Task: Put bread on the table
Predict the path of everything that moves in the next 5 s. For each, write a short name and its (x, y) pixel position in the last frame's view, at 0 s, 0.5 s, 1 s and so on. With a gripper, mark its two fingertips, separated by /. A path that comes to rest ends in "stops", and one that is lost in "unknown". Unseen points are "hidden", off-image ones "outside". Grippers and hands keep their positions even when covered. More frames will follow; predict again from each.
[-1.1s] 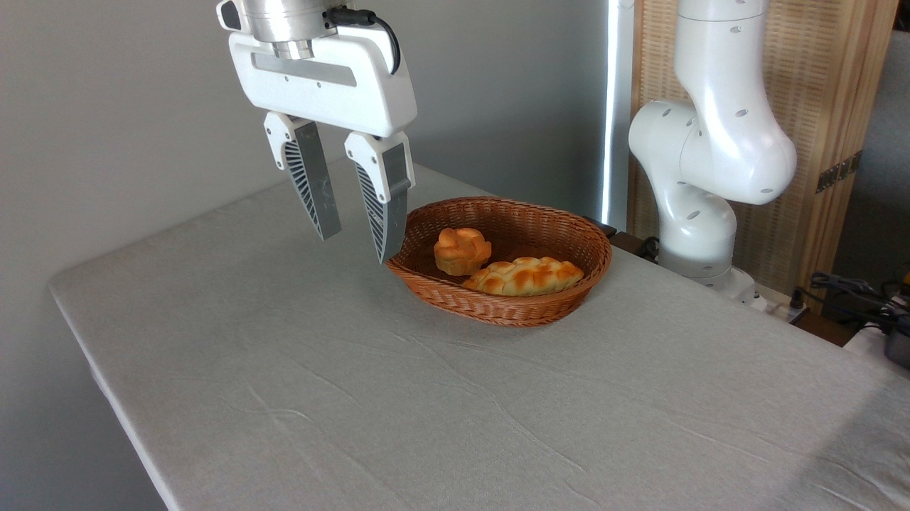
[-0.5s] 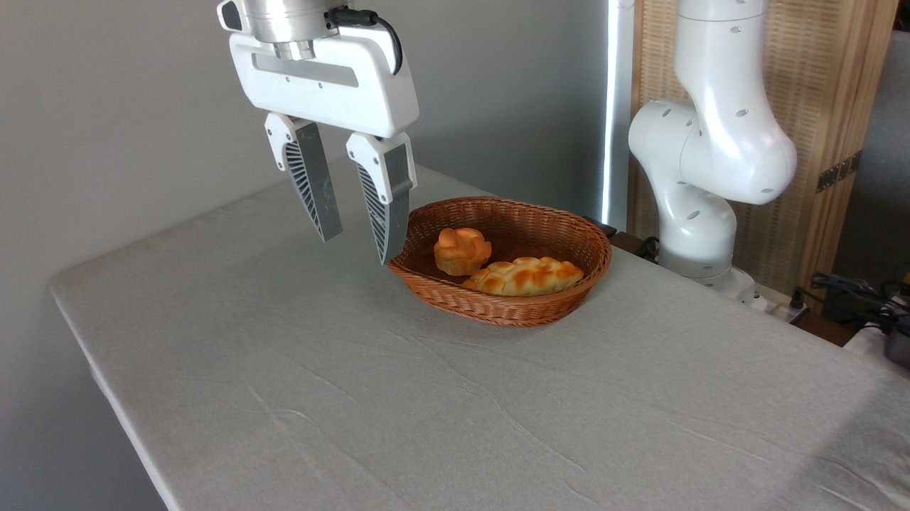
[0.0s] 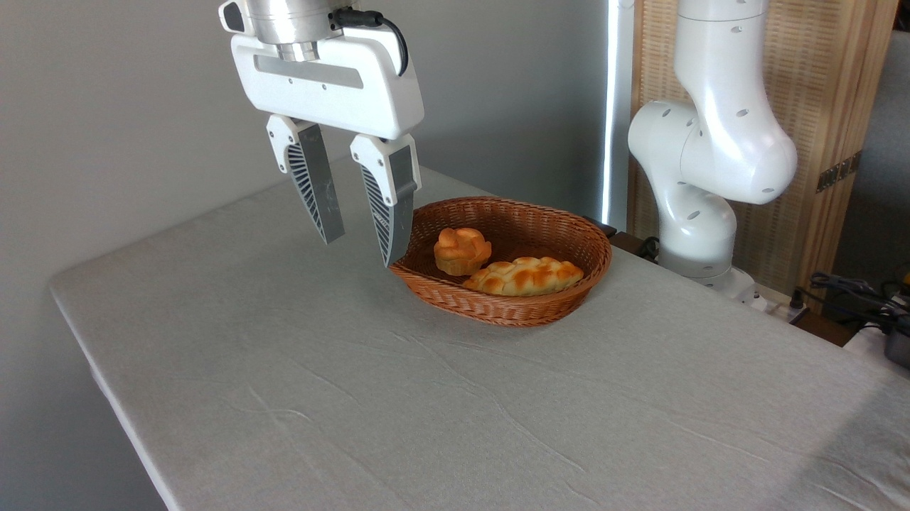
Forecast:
round muffin-shaped bread: (462, 251) (462, 251) (462, 251) (462, 251) (466, 251) (469, 251) (473, 252) (476, 253) (477, 251) (458, 236) (389, 240)
long braided bread: (523, 278) (523, 278) (523, 278) (523, 278) (523, 278) (523, 278) (523, 278) (523, 278) (529, 280) (546, 285) (546, 285)
robot gripper: (336, 240)/(395, 263) (346, 230)/(399, 253) (357, 220)/(402, 243) (381, 213)/(415, 238) (410, 225)/(440, 250) (439, 238)/(465, 262) (456, 246)/(476, 268) (465, 252)/(479, 271) (470, 253)/(480, 269) (451, 239)/(461, 255) (384, 245)/(393, 261)

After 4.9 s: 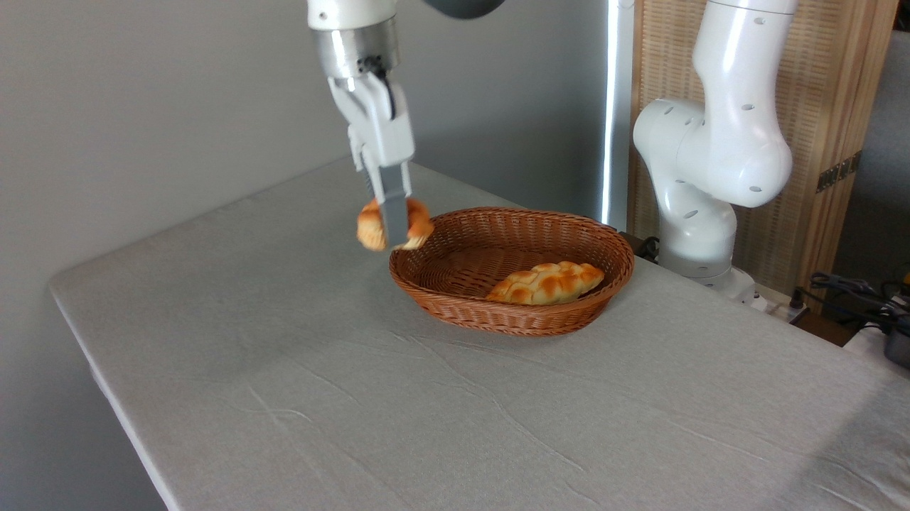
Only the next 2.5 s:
round muffin-shaped bread: (394, 224) (371, 301) (371, 340) stops
robot gripper: (388, 230)/(398, 246) (366, 303)/(373, 325) (341, 310)/(351, 345) (320, 252)/(348, 287) (339, 227)/(386, 257) (344, 238)/(397, 267)

